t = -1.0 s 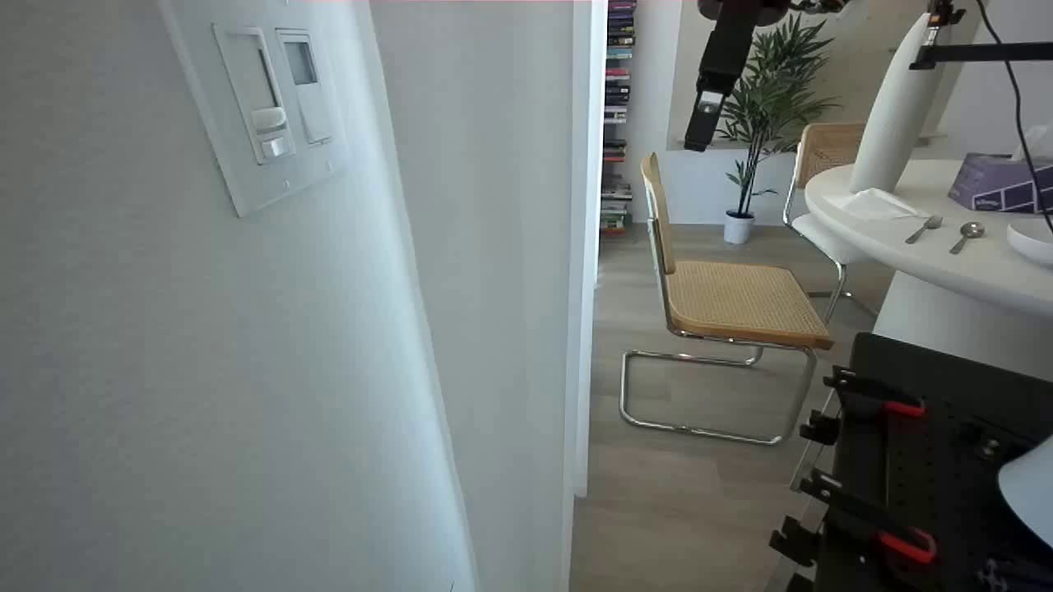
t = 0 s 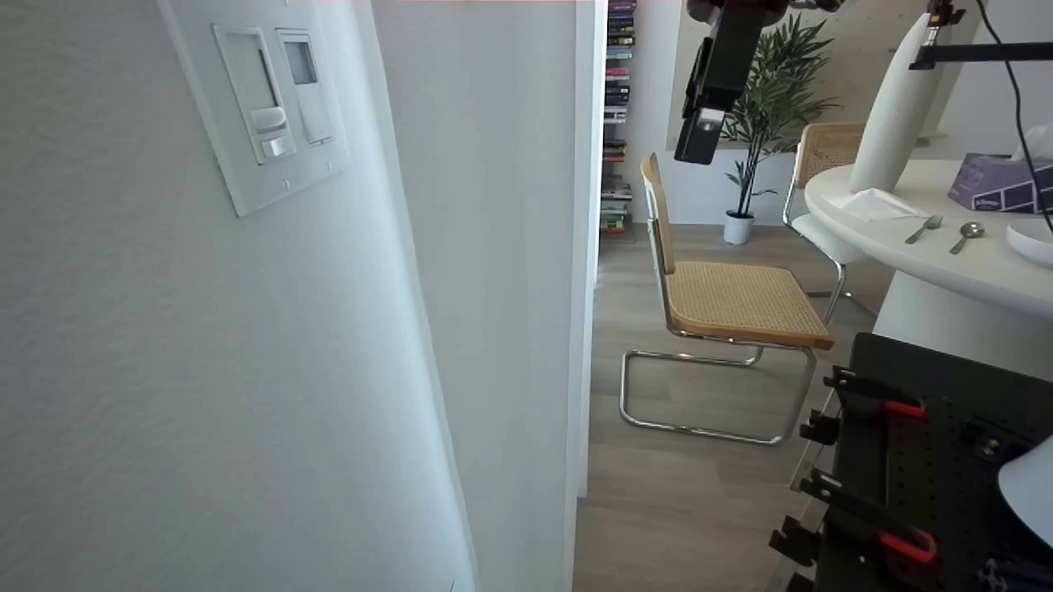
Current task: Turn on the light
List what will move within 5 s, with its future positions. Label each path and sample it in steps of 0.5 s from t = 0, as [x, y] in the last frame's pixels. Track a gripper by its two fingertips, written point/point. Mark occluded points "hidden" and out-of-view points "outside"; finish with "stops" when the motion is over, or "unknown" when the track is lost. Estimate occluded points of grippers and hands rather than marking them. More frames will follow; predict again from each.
gripper: [683, 161]/[695, 163] [671, 215]/[702, 253] [675, 228]/[729, 325] [630, 102]/[672, 203] [500, 4]/[470, 85] [371, 57]/[328, 108] [299, 134]/[298, 135] [287, 132]/[286, 133] [270, 125]/[269, 126] [267, 147]/[266, 148] [280, 135]/[279, 135]

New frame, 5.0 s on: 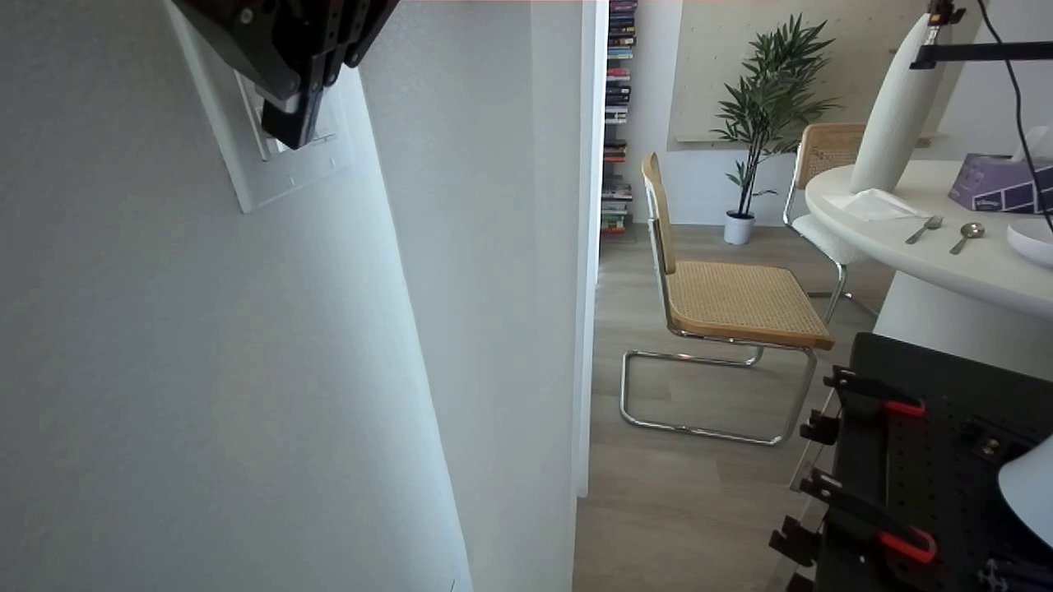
white dimmer slider knob: hidden [270, 118] [270, 118] [270, 118] [266, 104] [257, 70] [253, 56] stops
gripper: [280, 135]/[279, 135] [293, 126]/[292, 127] [298, 139]/[297, 140] [297, 139]/[296, 140] [290, 128]/[289, 129] [276, 84]/[275, 85] [272, 82]/[271, 83] [313, 36]/[246, 39] outside outside outside

